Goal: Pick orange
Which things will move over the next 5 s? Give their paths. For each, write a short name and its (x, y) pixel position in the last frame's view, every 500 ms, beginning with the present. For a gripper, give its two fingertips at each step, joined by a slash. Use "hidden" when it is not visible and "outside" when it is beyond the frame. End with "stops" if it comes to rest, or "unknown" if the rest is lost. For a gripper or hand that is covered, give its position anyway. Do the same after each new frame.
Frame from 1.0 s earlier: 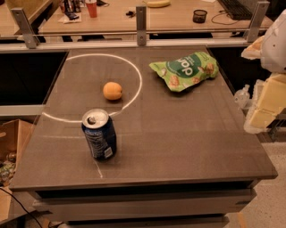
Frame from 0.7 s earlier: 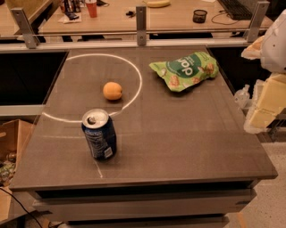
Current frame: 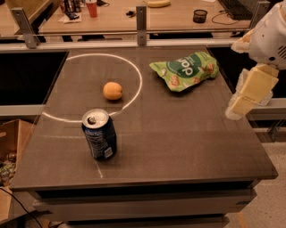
robot gripper: (231, 116)/(233, 47) (200, 98)/(221, 42) (171, 86)/(201, 37) (150, 80)/(181, 36) (140, 81)/(170, 38) (134, 98)/(163, 55) (126, 110)/(155, 67) (120, 116)/(146, 75) (115, 117)/(138, 78) (111, 114)/(133, 77) (110, 110)/(128, 78)

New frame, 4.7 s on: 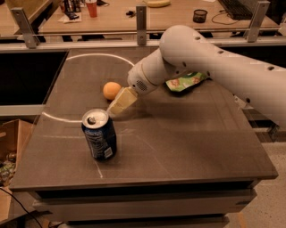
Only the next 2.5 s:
orange: (113, 91) (113, 91) (113, 91) (113, 89) (114, 85) (115, 82)
robot gripper: (110, 113)/(131, 76) (110, 109)/(126, 78) (109, 104)/(122, 81) (109, 100)/(119, 81) (110, 95)/(119, 77) (110, 93)/(120, 75)

